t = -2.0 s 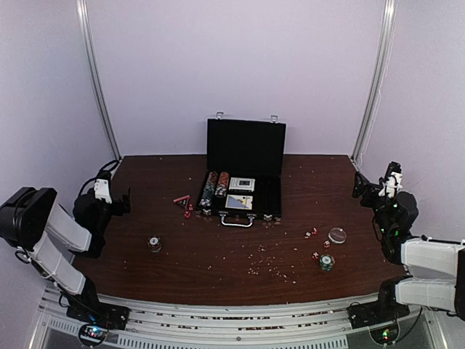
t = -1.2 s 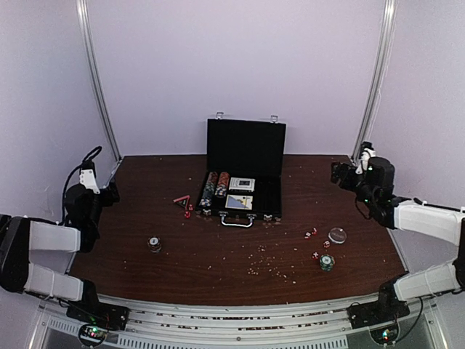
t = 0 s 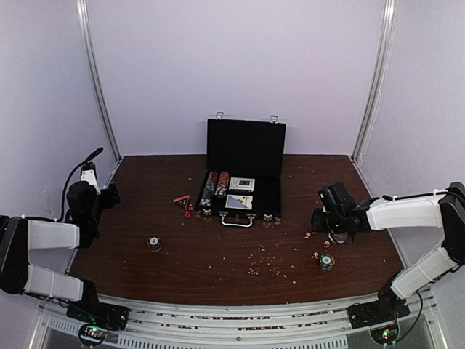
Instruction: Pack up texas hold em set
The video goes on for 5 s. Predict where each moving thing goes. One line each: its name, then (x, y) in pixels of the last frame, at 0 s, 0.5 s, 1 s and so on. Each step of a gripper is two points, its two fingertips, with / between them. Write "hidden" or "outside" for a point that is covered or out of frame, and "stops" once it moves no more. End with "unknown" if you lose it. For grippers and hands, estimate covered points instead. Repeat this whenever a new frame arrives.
robot's left gripper: (89, 187)/(114, 182) (89, 187)/(113, 182) (89, 188)/(114, 183) (89, 189)/(114, 184) (89, 189)/(113, 184) (88, 189)/(113, 184) (83, 188)/(108, 182) (93, 188)/(114, 182) (101, 178)/(121, 169) (104, 184)/(126, 181) (103, 176)/(126, 174)
robot's right gripper: (311, 221)/(322, 223) (309, 227)/(318, 228) (307, 227)/(314, 227) (308, 228)/(314, 229) (308, 229)/(312, 229) (303, 221)/(307, 222) (276, 201)/(280, 202) (248, 187)/(251, 187) (243, 175)/(247, 176) (247, 184)/(250, 186) (255, 184)/(258, 185)

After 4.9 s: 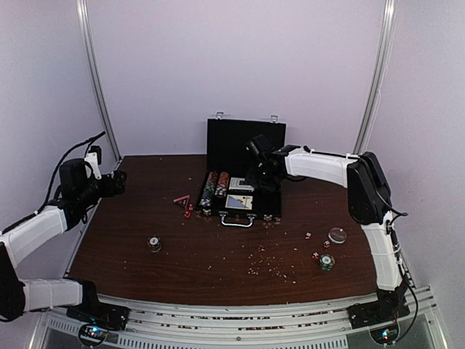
robot's right gripper: (255, 183)/(258, 185) (253, 190)/(256, 191) (253, 190)/(256, 191) (253, 191)/(256, 192) (251, 190)/(255, 191) (247, 187)/(256, 190) (245, 185)/(259, 188) (247, 190)/(261, 194) (248, 193)/(260, 196) stops

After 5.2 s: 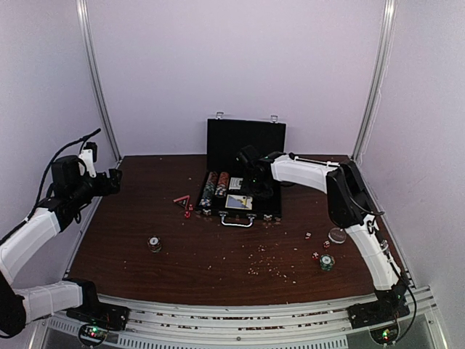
red die: (308, 235) (308, 235) (308, 235) (308, 235) (308, 235) (308, 235) (308, 235) (307, 235) (304, 232) (285, 214) (265, 195)
robot's left gripper: (97, 174)/(121, 173) (95, 178)/(120, 176) (93, 175)/(118, 171) (87, 174)/(112, 169) (85, 174)/(111, 168) stops
robot's right gripper: (249, 192)/(260, 196) (244, 189)/(261, 193) (253, 146)/(271, 153) (291, 207)/(308, 212) (299, 224)/(313, 229) (302, 228)/(312, 233) (305, 230)/(312, 234) (305, 232)/(311, 235) (306, 233)/(310, 234) (297, 210)/(300, 212) (267, 190)/(271, 192)

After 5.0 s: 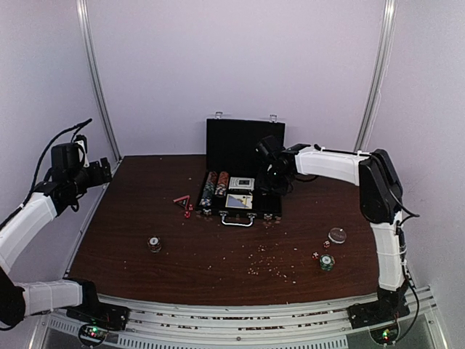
red die: (264, 193) (248, 189) (246, 191) (245, 193) (245, 193) (245, 193) (245, 193) (245, 193) (245, 193) hidden hidden
robot's right gripper: (265, 190)/(268, 191) (248, 185)/(251, 186) (248, 190)/(251, 191) (248, 190)/(251, 191) (248, 189)/(252, 190) (248, 189)/(251, 190) (245, 188)/(252, 190) (245, 186)/(256, 189) (245, 186)/(261, 190) (243, 192)/(260, 196) (245, 192)/(261, 196)

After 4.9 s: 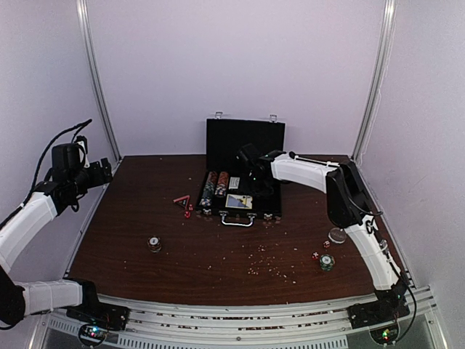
robot's left gripper: (85, 173)/(110, 166) (85, 175)/(110, 168) (85, 176)/(110, 169) (86, 177)/(111, 171) (87, 180)/(112, 174) (93, 183)/(117, 177) stops
robot's right gripper: (244, 192)/(261, 196) (247, 192)/(261, 195) (243, 191)/(262, 195) (252, 181)/(272, 183) (297, 211)/(316, 215) (317, 233)/(332, 239) (314, 234)/(326, 242) (319, 235)/(330, 242) (317, 239)/(328, 245) (316, 233)/(326, 238) (319, 237)/(328, 240)

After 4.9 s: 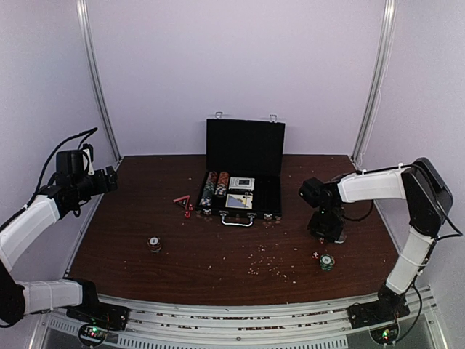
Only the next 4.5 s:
red die: (321, 240) (320, 240) (315, 231) (283, 205) (254, 193) (240, 192) hidden hidden hidden hidden
robot's left gripper: (92, 181)/(116, 175) (92, 182)/(116, 175) (92, 182)/(116, 176) (97, 182)/(121, 176) (99, 174)/(123, 167) (104, 172)/(127, 170) stops
robot's right gripper: (319, 237)/(328, 240) (319, 237)/(324, 239) (316, 231)/(320, 232) (283, 200)/(287, 201) (252, 192)/(256, 193) (241, 187)/(245, 188) stops

